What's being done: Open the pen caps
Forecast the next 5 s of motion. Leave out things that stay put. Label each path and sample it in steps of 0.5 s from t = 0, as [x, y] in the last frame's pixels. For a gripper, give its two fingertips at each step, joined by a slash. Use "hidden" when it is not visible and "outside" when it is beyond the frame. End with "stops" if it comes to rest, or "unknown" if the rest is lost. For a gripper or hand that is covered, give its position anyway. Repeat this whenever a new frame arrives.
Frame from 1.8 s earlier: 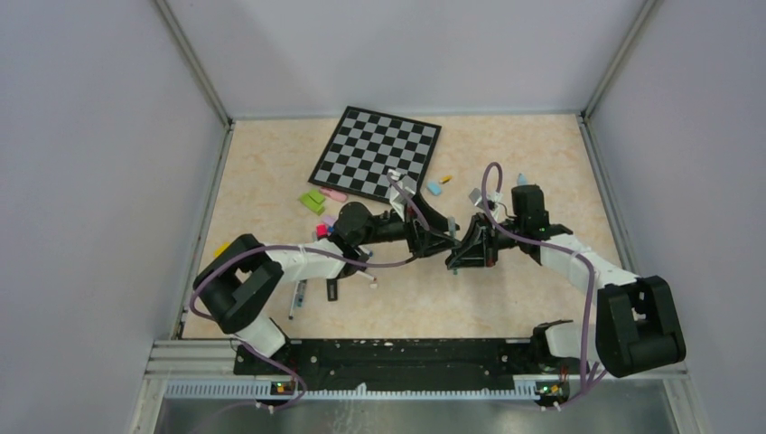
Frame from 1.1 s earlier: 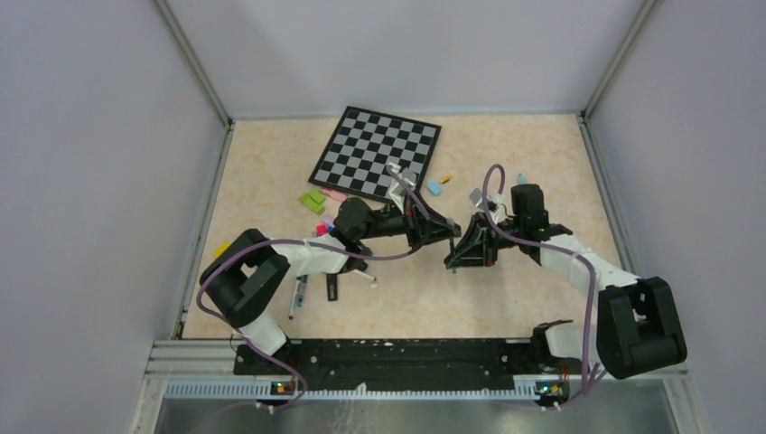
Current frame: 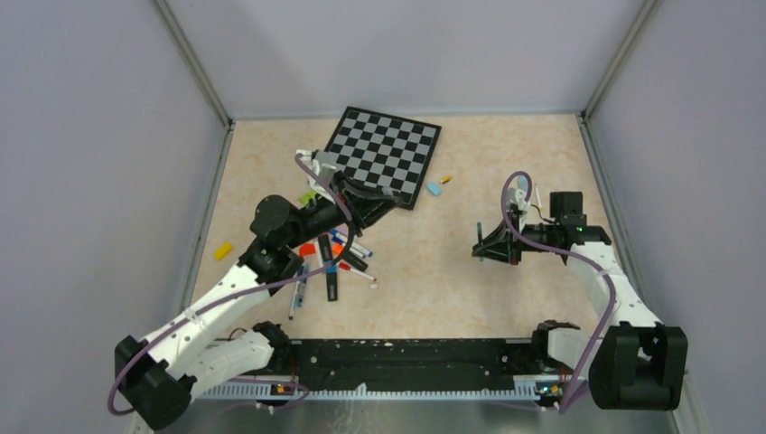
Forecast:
thin dark green pen: [480, 241] [489, 233] [497, 226] [500, 220] [500, 218] [502, 217] [515, 213] [543, 207] [549, 205] [554, 207] [559, 202]
clear pen cap: [388, 193] [390, 211] [392, 229] [394, 230] [400, 229] [401, 229] [400, 227] hidden hidden hidden hidden
robot's left gripper: [401, 195]/[401, 195] [390, 232]/[390, 232] [399, 238]/[399, 238] [403, 239]/[403, 239] [409, 234]/[409, 234] [410, 237]/[410, 237] [418, 228]/[418, 228] [461, 190]/[461, 190] [464, 193]/[465, 193] [457, 188]/[468, 191] [436, 182]/[456, 196]
robot's right gripper: [472, 249]/[472, 249] [482, 244]/[482, 243] [491, 236]/[491, 235] [493, 229]/[493, 229] [493, 227]/[493, 226] [493, 227]/[494, 227] [503, 223]/[504, 223] [537, 216]/[538, 216] [542, 215]/[543, 214] [546, 215]/[547, 215] [560, 205]/[561, 205]

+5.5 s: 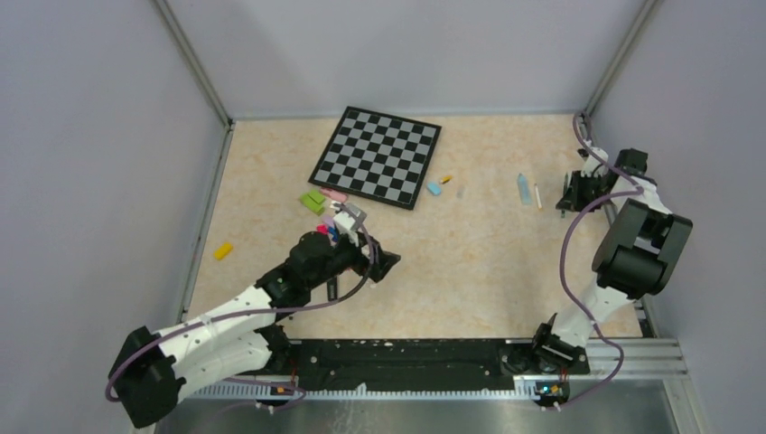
thin dark green pen: [564, 195] [556, 196] [548, 198] stops
white marker with red tip: hidden hidden hidden hidden hidden [358, 272] [358, 272] [358, 272] [358, 272] hidden [384, 252]
red marker cap: hidden hidden hidden hidden hidden [345, 266] [345, 266] hidden hidden hidden [383, 236]
black highlighter with orange cap: hidden hidden hidden [351, 257] hidden [351, 257] [351, 257] hidden hidden [381, 233] [381, 233]
robot's left gripper: [376, 238]/[399, 255] [359, 255]/[382, 268] [359, 258]/[382, 269] [361, 261]/[384, 271] [364, 260]/[387, 266] [347, 255]/[378, 251] [356, 264]/[371, 258] [360, 277]/[373, 272] [361, 281]/[370, 277] [363, 280]/[363, 280] [367, 274]/[367, 274]
robot's right gripper: [559, 206]/[559, 206] [550, 204]/[552, 204] [544, 203]/[547, 204] [544, 204]/[548, 204] [537, 201]/[541, 200] [514, 217]/[518, 215] stops

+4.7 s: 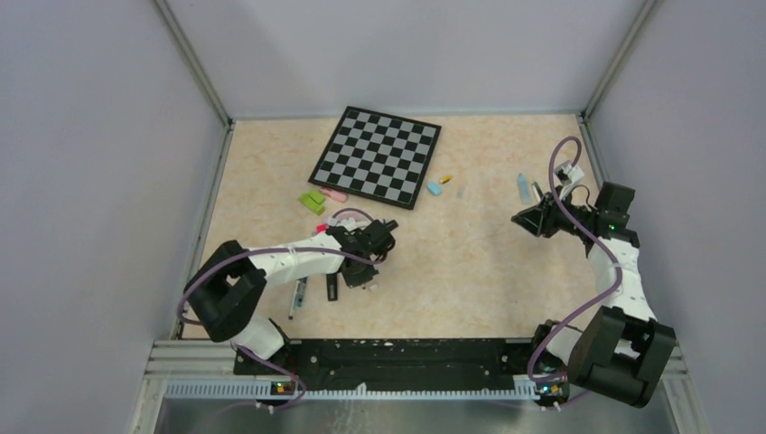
white marker with red tip: hidden [384, 252] [417, 242] [449, 232] [471, 228] [469, 236] [468, 241] [467, 239] [463, 225] [458, 214] [453, 208]
red marker cap: hidden [383, 236] [416, 226] [450, 216] [472, 211] [469, 220] [467, 226] [467, 225] [464, 212] hidden hidden
robot's left gripper: [362, 281]/[362, 281] [385, 264]/[385, 264] [442, 240]/[442, 240] [464, 240]/[464, 240] [472, 241]/[473, 242] [435, 218]/[453, 238] [454, 217]/[467, 230] [474, 224]/[474, 224] [471, 199]/[471, 199] [464, 190]/[464, 190] [456, 185]/[456, 185]
robot's right gripper: [512, 217]/[516, 214] [501, 219]/[505, 215] [470, 235]/[471, 227] [467, 228]/[467, 221] [462, 228]/[462, 227] [462, 239]/[462, 238] [460, 245]/[460, 245] [458, 246]/[458, 246] [455, 226]/[455, 226] [451, 219]/[451, 218] [445, 215]/[445, 215]

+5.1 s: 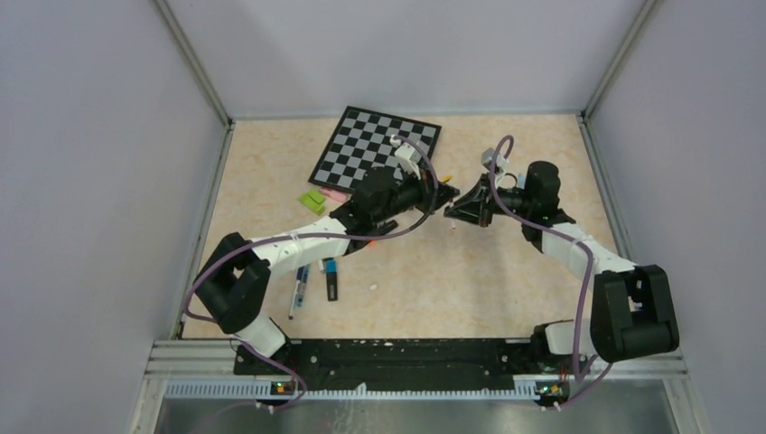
white marker with red tip: [452, 207] [450, 202] [449, 204] [449, 216] [451, 225] [454, 234] stops
robot's left gripper: [454, 184]/[454, 184] [453, 176]/[453, 176] [452, 170]/[452, 170] [446, 187]/[446, 187] [449, 200]/[449, 200] [424, 159]/[437, 161] [430, 185]/[450, 188] [440, 202]/[458, 205] [450, 212]/[460, 213] [456, 213]/[461, 214] [460, 214]/[461, 214]
robot's right gripper: [444, 215]/[444, 214] [442, 208]/[442, 208] [441, 203]/[441, 203] [443, 213]/[443, 213] [447, 225]/[447, 225] [450, 239]/[450, 239] [451, 237]/[451, 236] stops

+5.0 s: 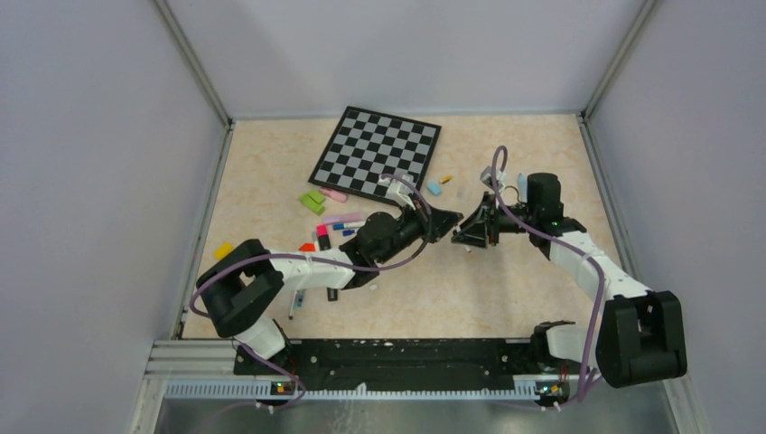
white marker with red tip: [460, 233] [460, 213] [462, 211] [477, 229] [503, 218] [520, 213] [523, 212] [534, 215] [548, 206] [557, 199] [547, 198]
robot's left gripper: [460, 214]/[461, 214] [460, 209]/[461, 209] [421, 112]/[422, 112] [400, 120]/[401, 120] [449, 192]/[449, 193] [474, 198]/[474, 199] [472, 194]/[480, 196] [457, 184]/[470, 189] [377, 207]/[405, 221] [356, 234]/[382, 245] [356, 239]/[381, 247]
robot's right gripper: [451, 237]/[453, 232] [451, 235]/[451, 234] [447, 231]/[447, 230] [465, 228]/[466, 227] [501, 211]/[501, 211] [511, 209]/[511, 209] [514, 208]/[514, 208] [528, 210]/[528, 210] [557, 194]/[558, 194] stops

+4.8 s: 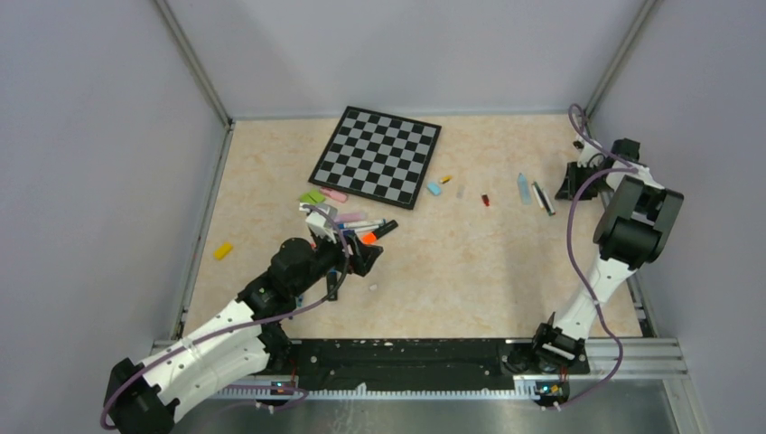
black highlighter with orange cap: [381, 233] [381, 233] hidden hidden [381, 233] [381, 233] [387, 242] [411, 262] [440, 285] [454, 298] [460, 301]
robot's left gripper: [355, 238]/[381, 247] [358, 244]/[383, 251] [352, 257]/[381, 259] [370, 236]/[391, 250] [371, 229]/[383, 240] [375, 234]/[384, 243] [378, 239]/[383, 244] [404, 272]/[409, 276] [434, 294]/[437, 295] [452, 304]/[455, 305] [457, 305]/[460, 306]
robot's right gripper: [555, 197]/[559, 197] [551, 197]/[555, 196] [519, 216]/[528, 211] [514, 221]/[522, 215] [514, 220]/[522, 214] [514, 220]/[522, 214] [514, 220]/[522, 214] [499, 245]/[506, 227] [483, 297]/[480, 272] [474, 304]/[466, 280] [467, 300]/[463, 293]

